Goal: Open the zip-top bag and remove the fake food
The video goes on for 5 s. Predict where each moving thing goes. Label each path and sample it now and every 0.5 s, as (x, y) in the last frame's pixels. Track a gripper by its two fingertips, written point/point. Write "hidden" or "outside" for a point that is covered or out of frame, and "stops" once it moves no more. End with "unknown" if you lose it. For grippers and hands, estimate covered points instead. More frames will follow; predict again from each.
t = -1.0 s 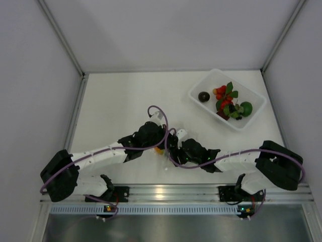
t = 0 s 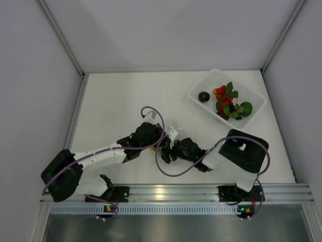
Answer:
clear zip-top bag: (164, 143) (164, 142) (162, 145) (159, 148) (155, 147) (148, 147) (144, 139) (139, 130) (136, 119) (132, 115) (129, 113)
orange and green fake mango: (158, 148) (161, 147) (166, 145) (173, 144) (193, 124) (220, 92) (214, 99) (212, 103) stops
robot's left gripper: (173, 140)/(173, 140) (173, 140)/(173, 140) (171, 141)/(171, 141) (164, 140)/(164, 140) (157, 142)/(157, 142) (146, 140)/(146, 140) (140, 134)/(140, 134) (138, 116)/(138, 116) (134, 103)/(134, 103) (143, 107)/(155, 106) (109, 113)/(128, 107)
robot's right gripper: (158, 155)/(165, 146) (160, 154)/(166, 146) (165, 152)/(171, 145) (176, 155)/(184, 149) (188, 142)/(197, 136) (219, 101)/(230, 101) (208, 96)/(221, 96) (213, 89)/(232, 90) (225, 117)/(245, 117) (227, 127)/(247, 127) (229, 123)/(250, 122)

